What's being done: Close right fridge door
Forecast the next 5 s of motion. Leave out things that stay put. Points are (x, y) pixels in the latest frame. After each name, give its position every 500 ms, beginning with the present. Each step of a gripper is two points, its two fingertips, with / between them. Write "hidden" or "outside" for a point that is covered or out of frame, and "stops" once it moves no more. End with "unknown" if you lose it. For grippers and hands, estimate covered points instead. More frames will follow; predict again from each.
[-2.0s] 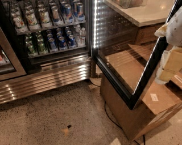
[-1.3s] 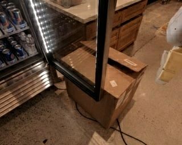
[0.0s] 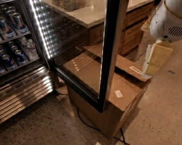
steel-framed glass fridge door: (83, 48) (83, 48) (83, 48) (83, 48) (83, 48) (83, 48) (83, 48) (83, 48) (84, 49) (85, 51) (87, 54)
robot gripper: (141, 29)/(145, 76) (141, 31)/(144, 75) (139, 42)/(141, 66) (137, 51)/(139, 59) (137, 52)/(139, 58) (137, 54)/(138, 58) (135, 56)/(137, 59) (134, 58)/(135, 61) (134, 59)/(135, 62) (135, 59)/(136, 62) (135, 58)/(137, 62)

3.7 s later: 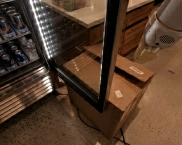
steel-framed glass fridge door: (83, 48) (84, 50) (86, 52) (92, 54) (108, 56) (124, 58) (130, 57) (130, 57) (127, 57) (126, 57) (124, 57)
robot gripper: (134, 59)/(135, 62) (134, 59)/(136, 62) (135, 58)/(137, 62) (135, 58)/(137, 62) (136, 59)/(138, 62) (136, 59)/(138, 63) (136, 59)/(138, 63) (136, 60)/(138, 64) (135, 59)/(137, 63) stops

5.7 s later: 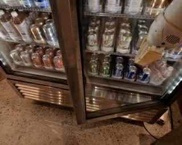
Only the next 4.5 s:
steel-framed glass fridge door: (121, 57) (122, 57) (124, 55) (125, 52) (126, 50) (125, 45) stops
robot gripper: (135, 59)/(137, 64) (135, 60)/(137, 64) (135, 60)/(137, 64) (135, 59)/(137, 63) (135, 59)/(137, 63) (135, 59)/(137, 63) (135, 59)/(137, 63) (135, 57)/(137, 64) (135, 52)/(138, 70) (135, 48)/(138, 73)

